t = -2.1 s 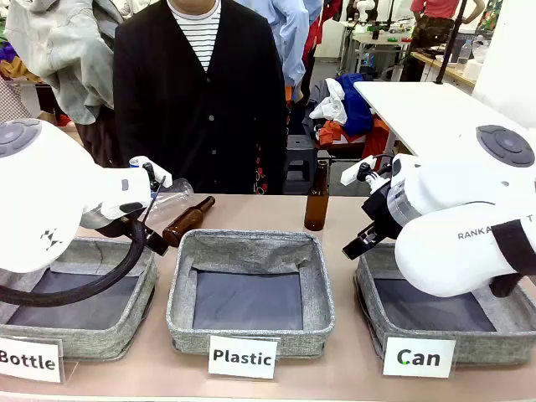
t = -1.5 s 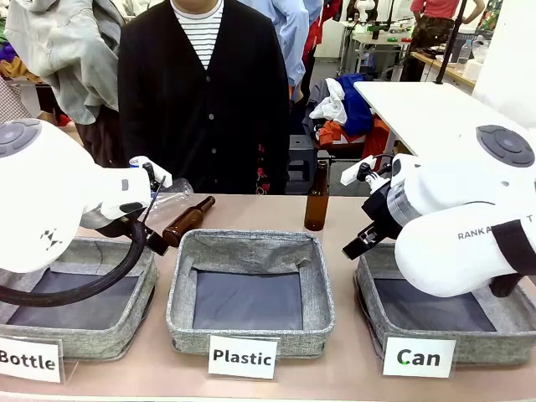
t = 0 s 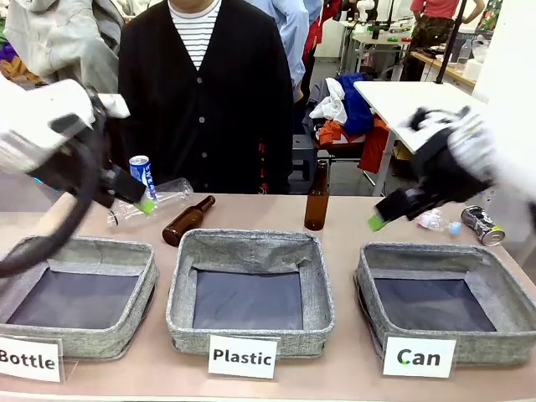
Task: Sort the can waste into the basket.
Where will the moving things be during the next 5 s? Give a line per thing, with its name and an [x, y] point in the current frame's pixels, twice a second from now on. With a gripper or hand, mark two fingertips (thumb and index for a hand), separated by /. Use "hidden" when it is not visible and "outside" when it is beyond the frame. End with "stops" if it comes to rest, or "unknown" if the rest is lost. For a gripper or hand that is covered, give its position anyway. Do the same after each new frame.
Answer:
large clear plastic bottle: [152, 203] [152, 203] [152, 203] [152, 203] [152, 203] [152, 204] [151, 180] [171, 192] [205, 232] [239, 273] [246, 286]
hand on the left: outside outside [131, 138]/[130, 149] [122, 115]/[126, 126] [142, 173]/[149, 195] [147, 187]/[155, 212] [147, 165]/[149, 188] [171, 170]/[165, 192] [211, 196]/[198, 219] [250, 223]/[231, 247] [248, 197]/[233, 217]
robot's left gripper: [145, 209]/[110, 203] [3, 174]/outside outside outside stops
robot's right gripper: [402, 220]/[369, 226] [506, 199]/[501, 169] outside outside outside/[532, 194] outside/[516, 195] outside/[532, 196] outside/[518, 191] outside/[496, 194] [511, 210]/[473, 214] [502, 217]/[465, 220]

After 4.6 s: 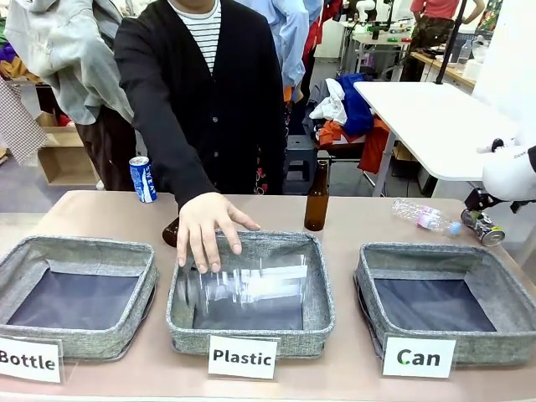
large clear plastic bottle: [246, 281] [246, 287] [245, 294] [245, 300] [245, 303] stops
dented black can: [482, 225] [482, 225] [482, 225] [483, 225] [483, 226] [486, 226] [514, 207] [505, 206] [462, 224] [446, 264] [430, 304]
hand on the left: [258, 228]/[238, 252] [246, 189]/[232, 208] [233, 151]/[226, 163] [226, 128]/[223, 137] outside outside outside outside outside outside outside
hand on the right: outside outside outside outside outside outside outside outside [379, 188]/[395, 186] [395, 204]/[415, 197] [411, 221]/[435, 207]
robot's right gripper: [507, 213]/[470, 217] [500, 218]/[464, 221] [495, 224]/[459, 227] [478, 232]/[470, 232] [476, 232]/[474, 232] [482, 231]/[469, 232] [506, 216]/[492, 218] [525, 195]/[513, 201] [463, 225]/[465, 238] [442, 252]/[454, 273] [443, 245]/[461, 276]

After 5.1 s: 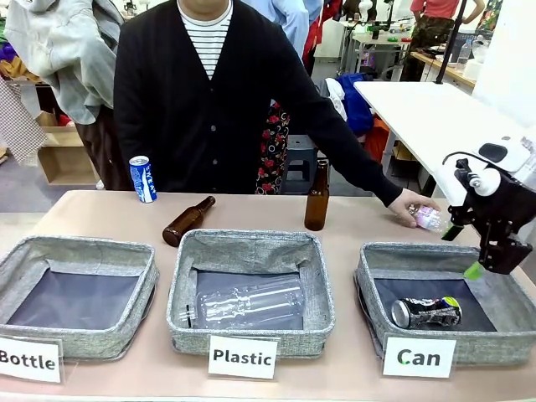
small plastic bottle with blue cap: [426, 217] [409, 193] [368, 130] [307, 146] [245, 225] [242, 273] [245, 283] stops
hand on the right: [415, 224]/[439, 209] [394, 198]/[420, 187] [351, 134]/[379, 114] [288, 147]/[322, 140] [248, 214]/[248, 227] [235, 227]/[235, 241] [234, 179]/[237, 189] [259, 180]/[260, 186] outside outside [245, 183]/[249, 190]
robot's left gripper: outside outside outside outside outside outside outside [72, 197]/[49, 202] [97, 187]/[73, 189] [95, 186]/[71, 187] [116, 171]/[101, 165]
robot's right gripper: [443, 243]/[462, 277] [455, 226]/[459, 247] [508, 211]/[507, 190] [516, 194]/[523, 152] [510, 202]/[513, 163] stops

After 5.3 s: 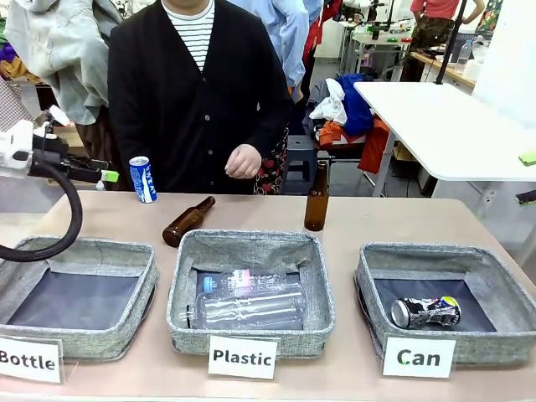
brown glass bottle: [187, 222] [187, 222] [187, 222] [184, 221] [175, 219] [130, 231] [95, 291] [50, 301] [41, 304] [36, 305] [36, 305]
hand on the right: [227, 168]/[229, 173] [205, 189]/[210, 199] [183, 209]/[191, 225] [180, 211]/[186, 231] [172, 206]/[179, 230] [127, 213]/[137, 244] [87, 271]/[111, 301] [89, 255]/[106, 281] [170, 202]/[180, 216] [233, 179]/[237, 188] [254, 193]/[258, 203]
robot's left gripper: [114, 180]/[106, 167] [120, 187]/[114, 174] [34, 188]/[45, 172] outside outside outside outside outside outside [68, 176]/[71, 158] [110, 191]/[107, 174]

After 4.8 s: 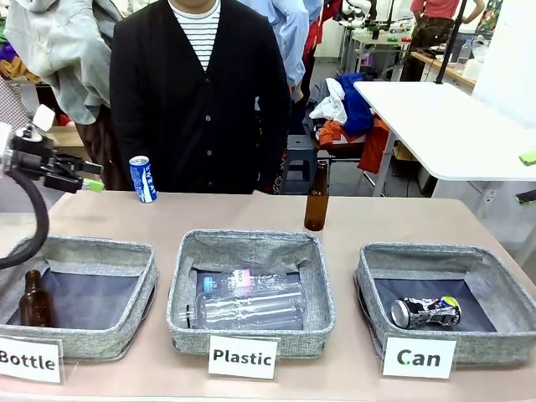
blue and white can: [142, 179] [142, 179] [142, 179] [142, 179] [142, 179] [141, 178] [114, 178] [31, 201] [4, 223] [22, 193] hidden
brown glass bottle: [317, 198] [317, 198] [317, 198] [317, 198] [317, 198] [317, 198] [317, 198] [317, 198] [309, 194] [267, 173] [197, 173]
hand on the right: [254, 193]/[258, 203] outside outside outside outside [274, 149]/[277, 158] [297, 170]/[325, 172] [302, 192]/[333, 203] [295, 207]/[317, 205] [249, 185]/[269, 186] [177, 185]/[194, 192]
robot's left gripper: [98, 189]/[99, 171] [124, 189]/[116, 175] [134, 183]/[123, 171] [147, 179]/[135, 168] [149, 174]/[148, 174] [148, 174]/[146, 172] [130, 173]/[130, 169] [19, 210]/[35, 195] outside/[15, 219] [12, 222]/[30, 205] outside

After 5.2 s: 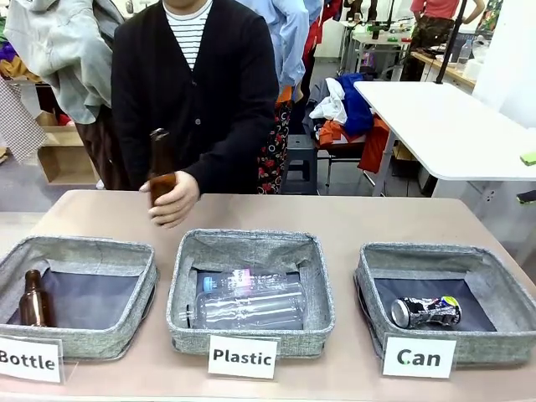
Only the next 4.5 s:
blue and white can: hidden hidden hidden hidden hidden hidden [258, 172] [413, 220] [452, 245] [446, 245]
brown glass bottle: [162, 178] [100, 256] [102, 299] [65, 301] stops
hand on the right: [141, 190]/[156, 202] [91, 247]/[111, 276] [97, 268]/[124, 292] [111, 243]/[128, 262] [217, 181]/[227, 195] [248, 182]/[254, 193] [255, 192]/[260, 201] outside outside outside
robot's left gripper: outside outside outside outside outside [37, 154]/[55, 133] [271, 184]/[277, 167] [449, 221]/[438, 206] [466, 249]/[456, 232] [469, 263]/[457, 235]
robot's right gripper: [513, 202]/[516, 163] [513, 202]/[516, 163] [513, 202]/[516, 163] [513, 202]/[516, 163] [513, 202]/[515, 163] [512, 202]/[515, 163] outside outside stops

